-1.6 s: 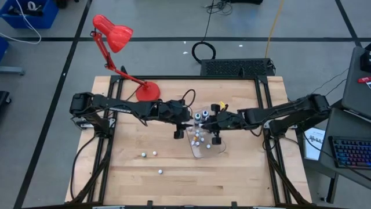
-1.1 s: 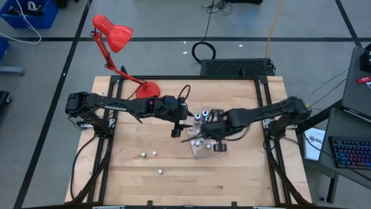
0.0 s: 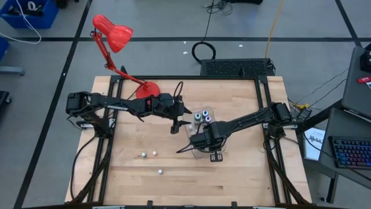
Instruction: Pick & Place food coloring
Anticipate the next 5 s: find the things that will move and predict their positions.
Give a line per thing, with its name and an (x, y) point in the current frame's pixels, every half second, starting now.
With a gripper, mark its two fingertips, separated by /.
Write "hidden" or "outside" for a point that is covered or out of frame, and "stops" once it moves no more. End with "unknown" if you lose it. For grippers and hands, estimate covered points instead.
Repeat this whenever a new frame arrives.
robot's left gripper: (193, 114)/(192, 123) (193, 114)/(192, 123) (193, 113)/(193, 123) (193, 113)/(193, 123) (193, 117)/(191, 126) (173, 114)/(173, 124) (157, 122)/(158, 131) (155, 136)/(159, 144) (160, 151)/(163, 159) (153, 147)/(157, 155) (152, 148)/(156, 156)
robot's right gripper: (215, 146)/(215, 144) (213, 146)/(213, 145) (214, 146)/(214, 145) (214, 148)/(214, 142) (214, 138)/(214, 132) (223, 129)/(224, 123) (230, 127)/(230, 121) (232, 126)/(232, 120) stops

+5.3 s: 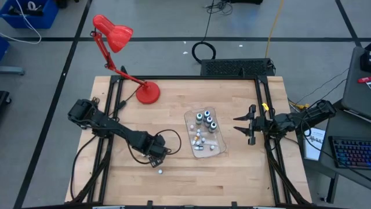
robot's left gripper: (152, 147)/(156, 155) (152, 147)/(156, 155) (153, 147)/(156, 155) (154, 150)/(155, 153) (155, 149)/(155, 151) (178, 138)/(178, 141) (198, 117)/(198, 119) (200, 130)/(199, 132) (193, 135)/(192, 137) stops

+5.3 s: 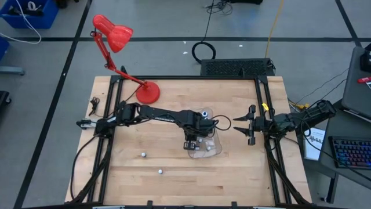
robot's left gripper: (192, 136)/(191, 138) (190, 134)/(189, 139) (190, 132)/(190, 139) (169, 131)/(170, 139) (146, 149)/(152, 155) (141, 150)/(147, 154) (140, 153)/(146, 157) (141, 152)/(147, 156) (141, 152)/(147, 156) (142, 153)/(146, 156) (145, 153)/(146, 154)

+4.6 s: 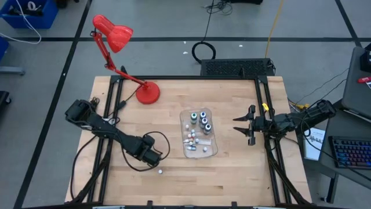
robot's left gripper: (143, 153)/(145, 155) (147, 151)/(149, 153) (175, 125)/(176, 128) (188, 124)/(188, 126) (188, 130)/(188, 132) (190, 132)/(190, 134) (190, 132)/(190, 134) (190, 132)/(190, 134) (189, 129)/(190, 131) (189, 131)/(189, 133) (189, 133)/(190, 135)

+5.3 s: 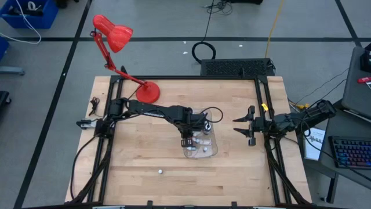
robot's left gripper: (189, 133)/(189, 135) (187, 132)/(188, 134) (187, 130)/(188, 136) (180, 132)/(181, 139) (171, 160)/(173, 169) (159, 164)/(161, 172) (160, 168)/(163, 176) (156, 169)/(159, 177) (156, 167)/(158, 175) (158, 167)/(160, 175) (160, 168)/(162, 175)

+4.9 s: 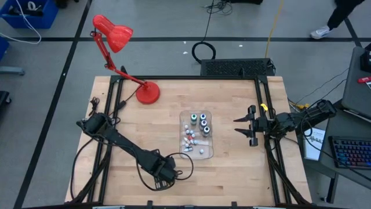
robot's left gripper: (159, 167)/(161, 175) (161, 170)/(161, 172) (159, 167)/(161, 174) (159, 167)/(161, 173) (158, 167)/(160, 174) (159, 167)/(161, 174) (160, 169)/(160, 171) (172, 149)/(173, 152) (183, 130)/(183, 132) (184, 137)/(184, 139) (179, 133)/(179, 135)

